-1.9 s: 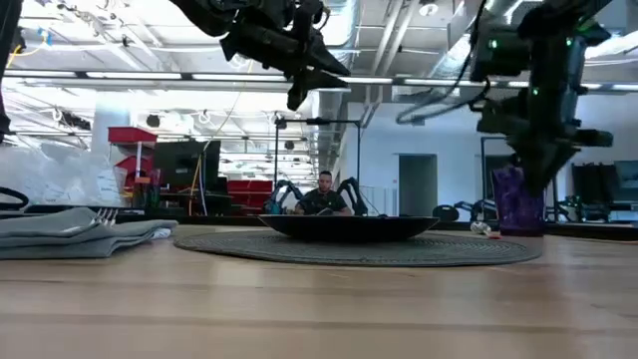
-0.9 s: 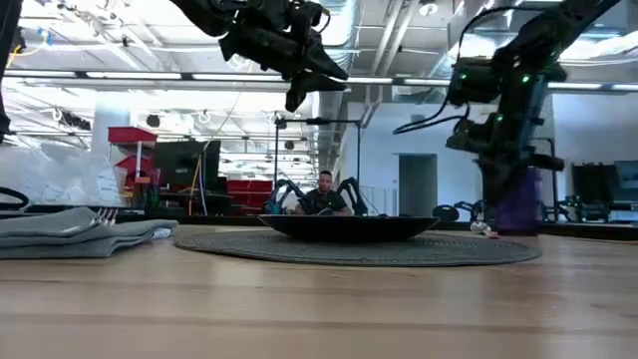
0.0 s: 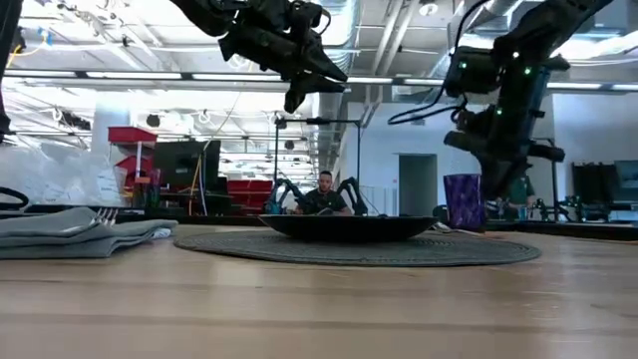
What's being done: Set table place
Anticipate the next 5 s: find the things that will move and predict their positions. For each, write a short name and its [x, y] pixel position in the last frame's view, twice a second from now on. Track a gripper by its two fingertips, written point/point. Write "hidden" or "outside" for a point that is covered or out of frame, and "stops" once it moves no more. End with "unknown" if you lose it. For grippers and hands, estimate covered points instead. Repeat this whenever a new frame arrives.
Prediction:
spoon with orange handle: [465, 231] [465, 231] [465, 231] [465, 231] [472, 232] [479, 232] [484, 232] [488, 232] [488, 232] [489, 230] [492, 217]
right gripper: [486, 199]/[493, 199] [472, 203]/[485, 204] [468, 213]/[489, 216] [473, 229]/[493, 230] [488, 236]/[499, 236] [482, 225]/[491, 227] [457, 207]/[472, 212] [433, 188]/[452, 196] [451, 213]/[478, 219] [467, 231]/[498, 233] [472, 218]/[491, 219]

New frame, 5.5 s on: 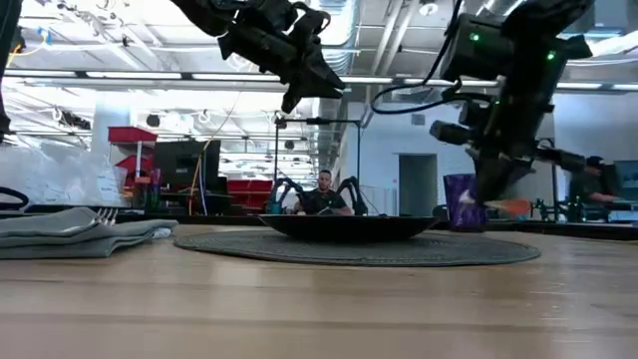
spoon with orange handle: [494, 203] [482, 225] [481, 235] [473, 235] [473, 235] [473, 235] [476, 228] [482, 216] [482, 211] [481, 226] [480, 235]
left gripper: [345, 87]/[342, 96] [345, 87]/[342, 96] [345, 87]/[342, 97] [345, 87]/[342, 97] [340, 94]/[336, 103] [339, 97]/[335, 106] [338, 98]/[334, 107] [338, 98]/[334, 107] [338, 98]/[334, 107] [336, 100]/[332, 109] [334, 102]/[329, 111]
right gripper: [477, 204]/[483, 204] [463, 227]/[470, 227] [465, 235]/[472, 237] [462, 203]/[471, 206] [464, 203]/[473, 206] [449, 222]/[474, 226] [447, 223]/[472, 227] [454, 213]/[467, 215] [453, 203]/[461, 205] [442, 196]/[458, 200] [444, 194]/[461, 199]

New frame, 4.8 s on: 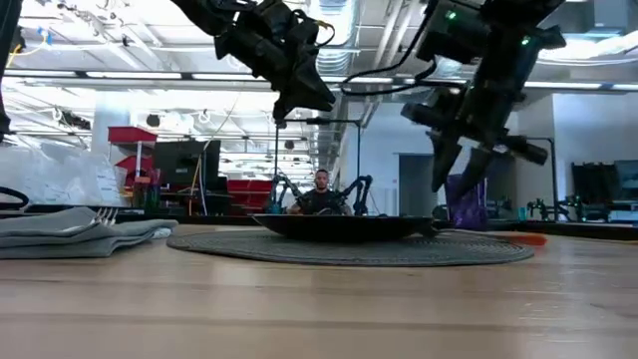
spoon with orange handle: [480, 234] [480, 236] [480, 236] [480, 236] [480, 236] [474, 232] [460, 210] [461, 221] [466, 236] stops
left gripper: [335, 101]/[331, 110] [332, 105]/[327, 114] [325, 113]/[319, 120] [319, 121]/[313, 125] [319, 121]/[313, 126] [320, 120]/[314, 125] [323, 114]/[318, 123] [324, 112]/[319, 123] [323, 114]/[318, 123] [314, 148]/[309, 156] [292, 200]/[288, 204]
right gripper: [435, 191]/[457, 197] [458, 199]/[468, 202] [453, 207]/[461, 210] [446, 218]/[454, 222] [456, 238]/[462, 239] [452, 235]/[458, 236] [440, 220]/[446, 222] [444, 228]/[450, 230] [446, 239]/[463, 238] [441, 233]/[467, 235] [450, 233]/[479, 236]

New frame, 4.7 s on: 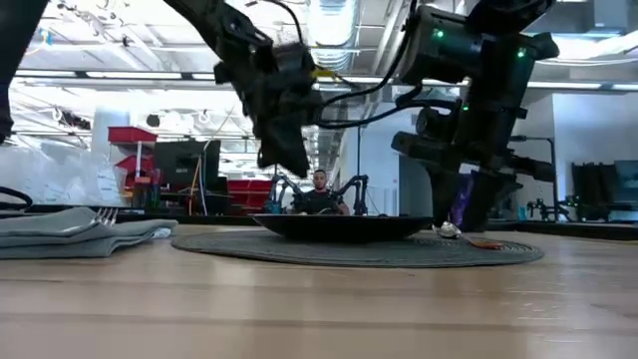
black plate: [342, 226] [340, 226] [313, 226] stops
round gray placemat: [357, 247] [357, 247] [334, 247] stops
left gripper: [308, 171]/[303, 177] [281, 219]/[277, 221] [261, 215]/[257, 216] [277, 192]/[273, 193] [298, 164]/[294, 171] [300, 163]/[296, 171] [305, 159]/[302, 167] [325, 143]/[322, 152] [345, 127]/[342, 136] [381, 110]/[378, 120] [480, 90]/[478, 103]
right gripper: [439, 228]/[466, 232] [458, 236]/[487, 238] [450, 237]/[480, 239] [470, 217]/[496, 226] [572, 187]/[600, 207] [606, 197]/[621, 211] [626, 198]/[631, 208] [591, 169]/[596, 175] [556, 139]/[561, 142] [528, 112]/[533, 113] [528, 97]/[533, 98]

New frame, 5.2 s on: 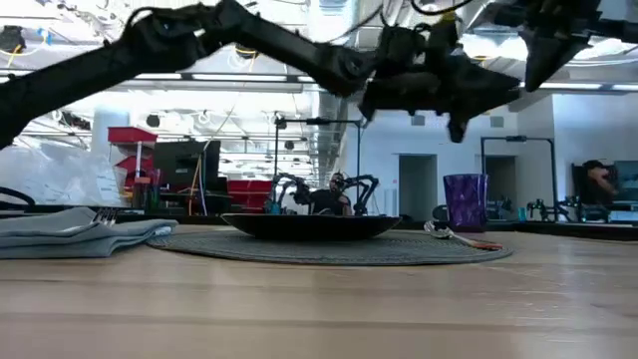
left gripper: [520, 82]/[518, 96] [500, 60]/[496, 67] [397, 118]/[393, 122] [371, 133]/[367, 137] [370, 132]/[366, 136] stops
right gripper: [527, 91]/[532, 92] [538, 100]/[544, 101] [566, 146]/[573, 147] [605, 188]/[609, 185] [636, 221]/[636, 213] [636, 230]/[636, 220] [635, 232]/[636, 223] [622, 236]/[629, 233] [621, 239]/[628, 237] [628, 242]/[632, 237] [635, 245]/[636, 236]

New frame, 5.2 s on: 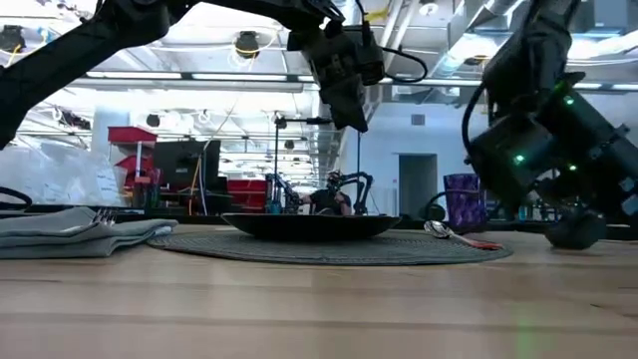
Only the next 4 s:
left gripper: [367, 129]/[363, 133] [366, 128]/[362, 131] [366, 128]/[362, 131] [366, 128]/[362, 131] [360, 78]/[357, 82] [355, 28]/[352, 33] [354, 6]/[351, 11] [354, 11]/[351, 16] [354, 12]/[351, 17]
right gripper: [636, 246]/[636, 236] [636, 240]/[636, 231] [636, 237]/[636, 232] [636, 225]/[636, 220] [636, 230]/[636, 225] [636, 234]/[636, 229] [636, 236]/[636, 231] [636, 225]/[636, 220] [636, 209]/[636, 204]

